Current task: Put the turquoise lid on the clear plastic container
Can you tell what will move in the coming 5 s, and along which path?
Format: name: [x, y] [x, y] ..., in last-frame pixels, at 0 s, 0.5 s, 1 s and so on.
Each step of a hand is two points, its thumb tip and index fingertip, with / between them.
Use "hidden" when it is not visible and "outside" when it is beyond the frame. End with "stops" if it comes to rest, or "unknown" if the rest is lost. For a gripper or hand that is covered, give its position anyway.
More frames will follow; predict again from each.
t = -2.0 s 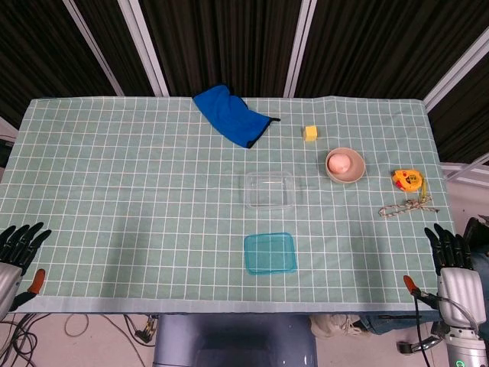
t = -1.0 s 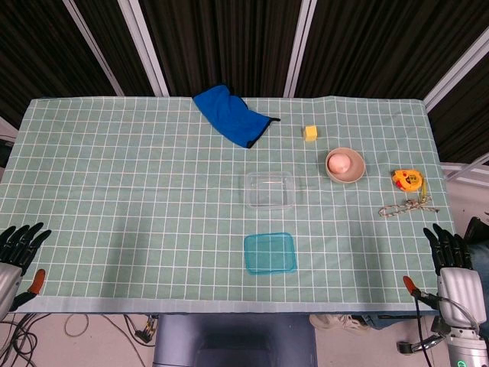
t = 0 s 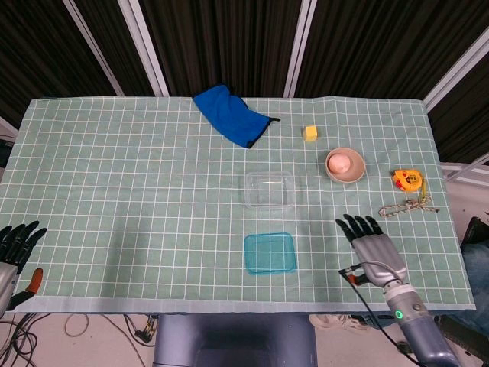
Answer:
right robot hand: [349, 276]/[336, 219] [298, 281]/[283, 231] [283, 276]/[272, 226] [280, 277]/[269, 228] [275, 279]/[264, 230] [272, 279]/[260, 230] stops

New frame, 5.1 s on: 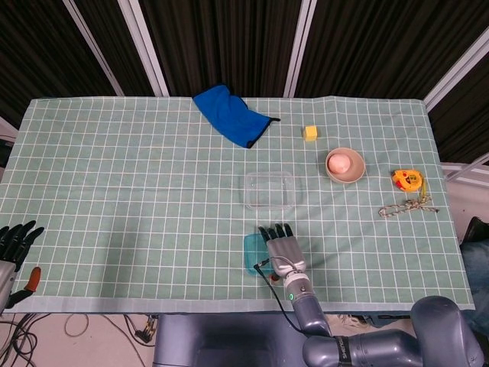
turquoise lid: [270, 253] [269, 252] [269, 252] [269, 252] [268, 252] [268, 247] [270, 234] [269, 210] [266, 195] [268, 189] [269, 187]
right robot hand: [271, 277]/[259, 227] [270, 275]/[259, 226] [269, 275]/[258, 226] [268, 275]/[258, 226] [268, 275]/[259, 226] [269, 271]/[260, 220] [271, 259]/[263, 206] [269, 235]/[260, 181] [266, 218]/[258, 167] [267, 209]/[258, 161] [269, 207]/[260, 160]

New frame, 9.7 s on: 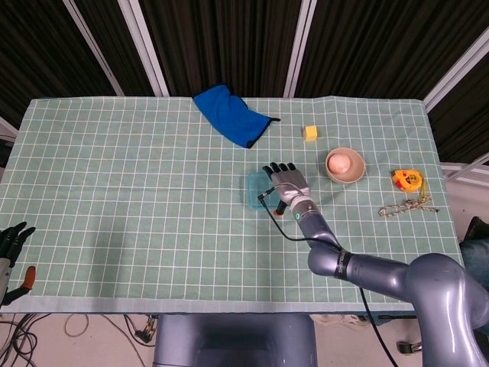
right robot hand: [274, 212]/[263, 167] [274, 204]/[264, 156] [277, 196]/[274, 173] [277, 185]/[275, 174] [276, 180]/[275, 174] [277, 180]/[276, 174] [279, 181]/[278, 175] [281, 181]/[279, 176] [281, 181]/[280, 176] [282, 181]/[280, 176] [284, 184]/[282, 178]

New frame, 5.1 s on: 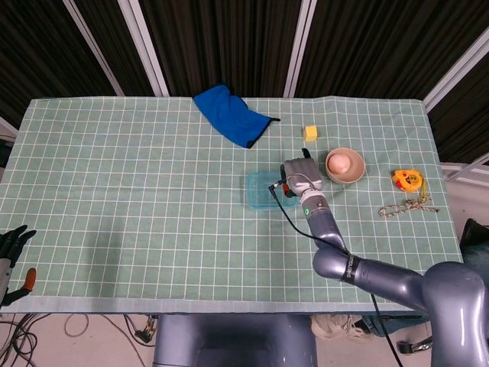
right robot hand: [284, 185]/[283, 179] [295, 204]/[293, 198] [290, 207]/[288, 200] [289, 207]/[287, 200] [287, 209]/[284, 200] [287, 209]/[284, 199] [287, 209]/[283, 199] [281, 206]/[278, 196] [280, 203]/[275, 167] [301, 202]/[299, 147] [351, 232]/[356, 172]

